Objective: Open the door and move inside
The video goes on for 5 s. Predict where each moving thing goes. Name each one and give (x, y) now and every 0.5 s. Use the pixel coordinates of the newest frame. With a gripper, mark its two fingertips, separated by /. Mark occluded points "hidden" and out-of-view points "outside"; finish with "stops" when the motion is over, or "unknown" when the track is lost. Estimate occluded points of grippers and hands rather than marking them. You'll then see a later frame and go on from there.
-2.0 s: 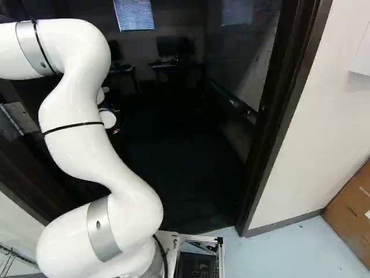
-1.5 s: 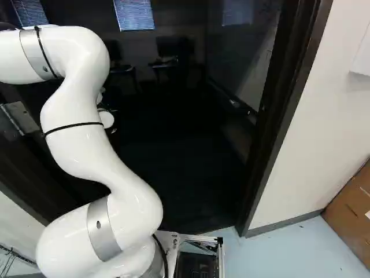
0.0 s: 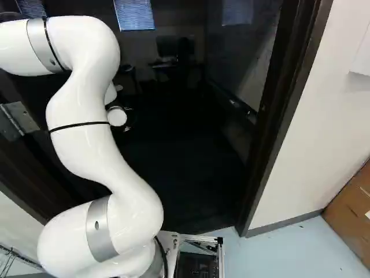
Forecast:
black robot gripper: (106, 100)/(128, 100) (113, 100)/(135, 100) (121, 100)/(143, 100) (128, 100)/(150, 100) (135, 100)/(157, 100) (142, 101)/(164, 100) (150, 102)/(172, 101) (154, 105)/(177, 105) (159, 108)/(182, 108) (164, 111)/(187, 111) (164, 111)/(187, 111)

